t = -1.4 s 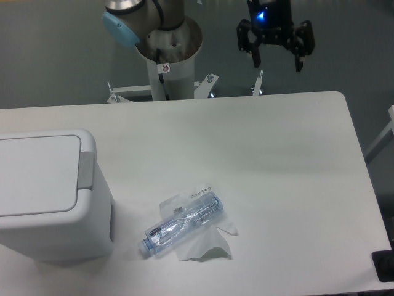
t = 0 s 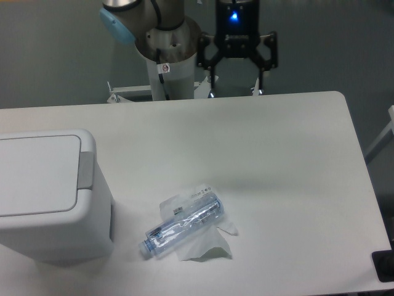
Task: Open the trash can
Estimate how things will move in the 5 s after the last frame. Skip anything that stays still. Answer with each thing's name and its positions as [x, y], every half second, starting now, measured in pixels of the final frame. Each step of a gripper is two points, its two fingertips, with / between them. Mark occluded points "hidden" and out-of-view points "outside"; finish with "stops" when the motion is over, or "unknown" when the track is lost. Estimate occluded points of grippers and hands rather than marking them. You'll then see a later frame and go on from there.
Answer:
gripper: [259, 87]/[215, 86] [199, 132]/[151, 127] [167, 160]/[118, 155] [150, 170]/[102, 165] [142, 175]/[94, 169] [139, 179]/[91, 172] [140, 180]/[92, 174] [140, 180]/[93, 174] [141, 181]/[94, 176] [141, 181]/[94, 176] [174, 175]/[123, 172]

